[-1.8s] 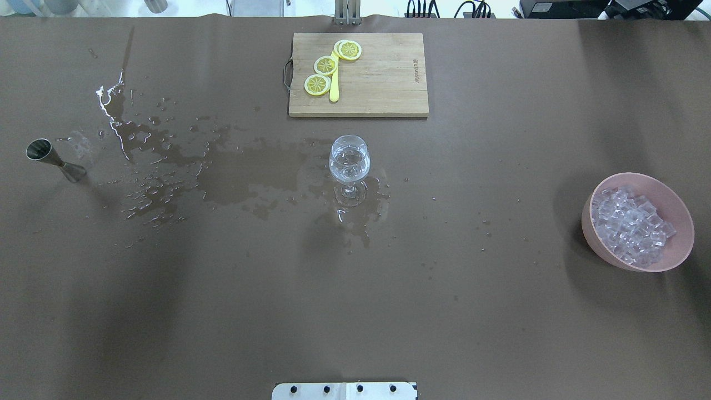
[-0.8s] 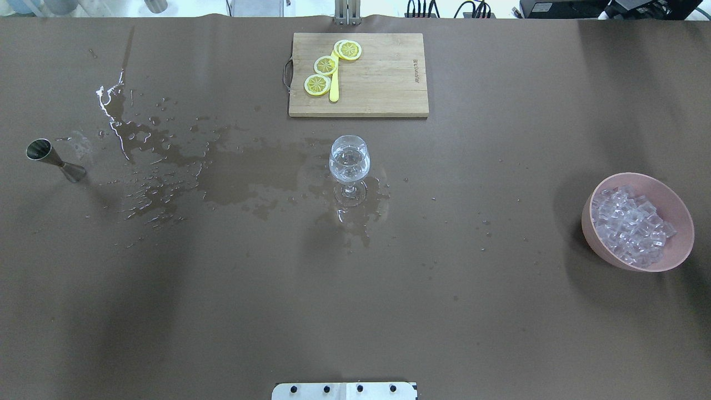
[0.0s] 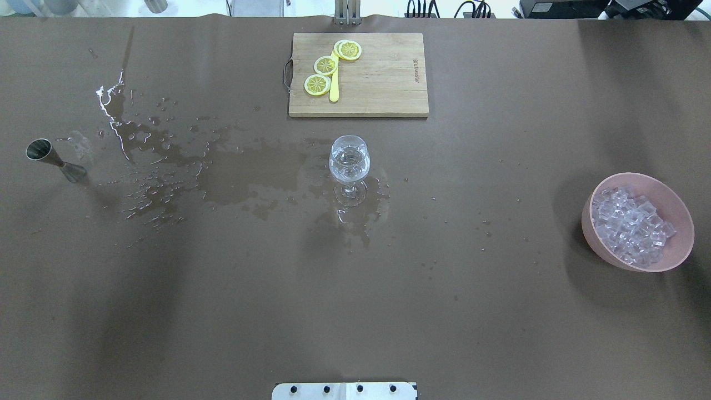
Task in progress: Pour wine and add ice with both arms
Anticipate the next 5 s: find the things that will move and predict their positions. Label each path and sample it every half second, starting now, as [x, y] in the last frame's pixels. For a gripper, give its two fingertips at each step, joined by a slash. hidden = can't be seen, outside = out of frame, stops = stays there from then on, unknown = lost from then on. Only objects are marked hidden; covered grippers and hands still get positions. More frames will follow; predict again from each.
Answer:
robot's left gripper: outside outside outside outside outside outside/[13, 188] [2, 160]/[31, 181] [33, 160]/[64, 178] [29, 144]/[63, 157] [33, 144]/[68, 156] [44, 149]/[78, 161]
robot's right gripper: outside outside outside outside outside [705, 154]/outside stops

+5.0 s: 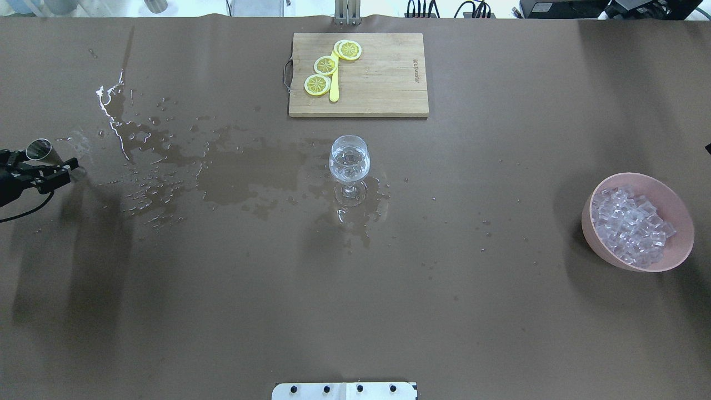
steel jigger: [56, 160] [56, 160] [56, 161] [64, 156] [96, 132] [147, 110] [184, 107] [216, 110] [245, 112] [273, 114] [295, 115]
robot's left gripper: [43, 149]/[77, 161] [50, 150]/[79, 160] [66, 155]/[76, 159] [76, 155]/[83, 158] [111, 129]/[118, 132] [170, 107]/[176, 111] [199, 104]/[205, 109] [231, 107]/[237, 113] [264, 105]/[271, 112] [301, 110]/[309, 118] [304, 108]/[311, 117]

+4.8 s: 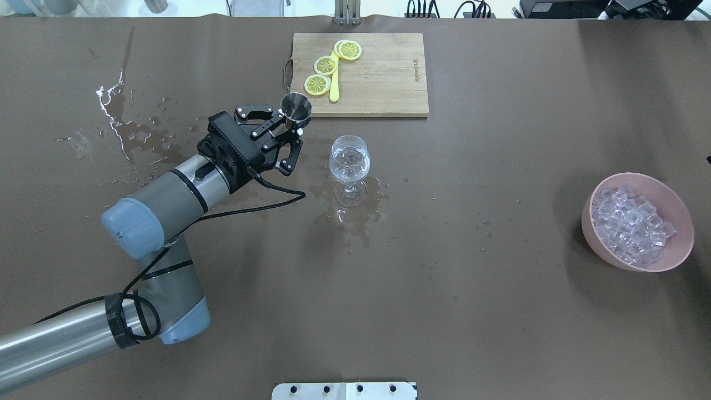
steel jigger: [292, 116] [301, 113] [309, 110] [316, 108] [316, 107] [316, 106] [315, 104] [313, 101] [315, 103] [302, 108] [259, 109]
robot's left gripper: [302, 109]/[310, 118] [310, 106]/[317, 115] [319, 97]/[325, 107] [321, 94]/[325, 104] [319, 90]/[323, 100] [321, 89]/[324, 99] [319, 84]/[320, 94] [317, 82]/[318, 91] [321, 85]/[320, 93] [325, 87]/[326, 96] [271, 93]/[279, 102]

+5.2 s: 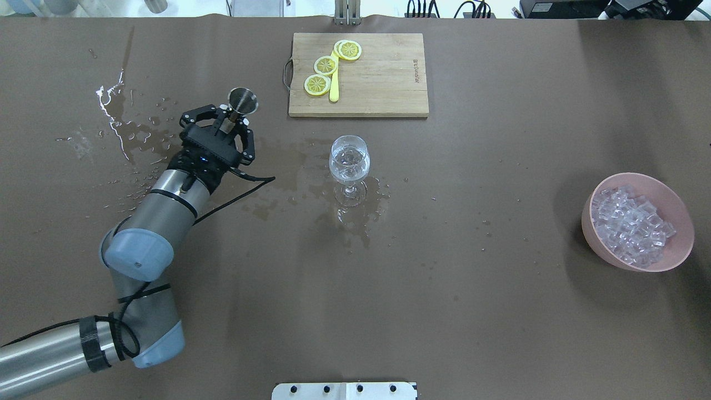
steel jigger: [238, 110] [177, 102] [117, 94] [72, 86] [54, 82] [55, 86] [57, 90] [60, 96] [61, 101] stops
robot's left gripper: [240, 99]/[249, 106] [158, 100]/[167, 104] [101, 87]/[111, 90] [79, 85]/[89, 87] [59, 79]/[69, 79] [59, 84]/[68, 83] [60, 89]/[69, 88] [61, 94]/[73, 93] [55, 94]/[79, 92] [42, 92]/[81, 90] [29, 112]/[67, 110]
robot's right gripper: [704, 155]/outside [704, 145]/outside [710, 140]/outside [710, 142]/outside outside outside [710, 144]/outside [709, 144]/outside [707, 145]/outside [704, 146]/outside [686, 140]/outside

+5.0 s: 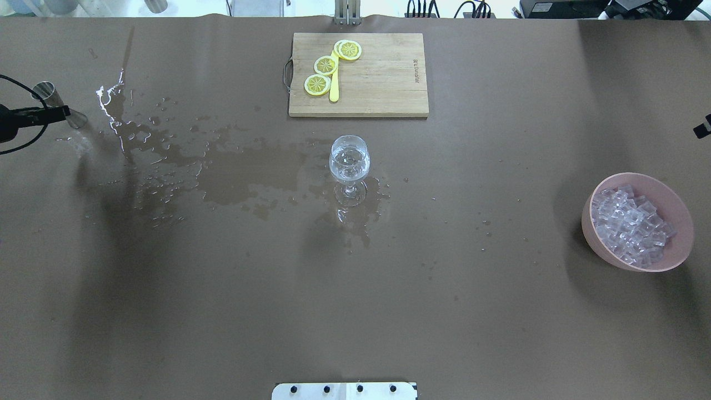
clear ice cube: [623, 211] [623, 211] [623, 211] [623, 211] [623, 212] [622, 213] [601, 190] [534, 146] [429, 124] [375, 124] [354, 141]
robot's left gripper: [31, 111]/[68, 109] outside/[25, 105] outside/[13, 103] outside/[12, 102] outside/[10, 103] outside/[10, 103] outside/[10, 104] stops
robot's right gripper: [689, 140]/outside [627, 153]/[663, 147] [629, 193]/[668, 191] [616, 210]/[652, 214] [608, 212]/[639, 216] [616, 216]/[626, 217] [592, 194]/[602, 195] [529, 132]/[540, 134] [419, 121]/[430, 126] [358, 113]/[369, 119] [350, 118]/[362, 124]

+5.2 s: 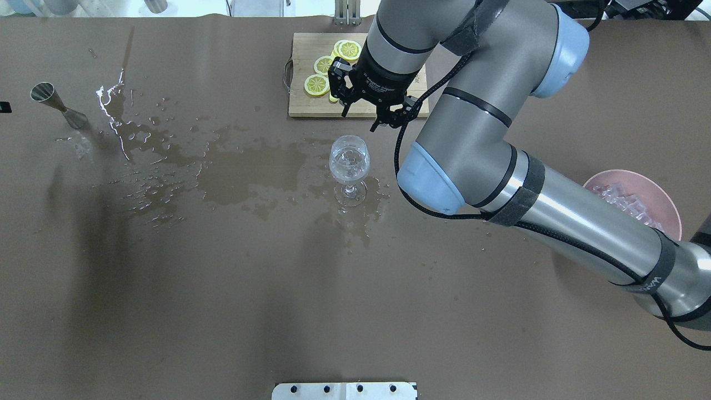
robot's left gripper: outside/[9, 108] outside/[13, 102] outside/[21, 102] outside/[3, 121] outside outside outside outside outside stops
robot's right gripper: [344, 114]/[369, 127] [364, 103]/[394, 119] [454, 83]/[484, 94] [542, 73]/[586, 80] [630, 71]/[677, 67] outside outside outside outside stops

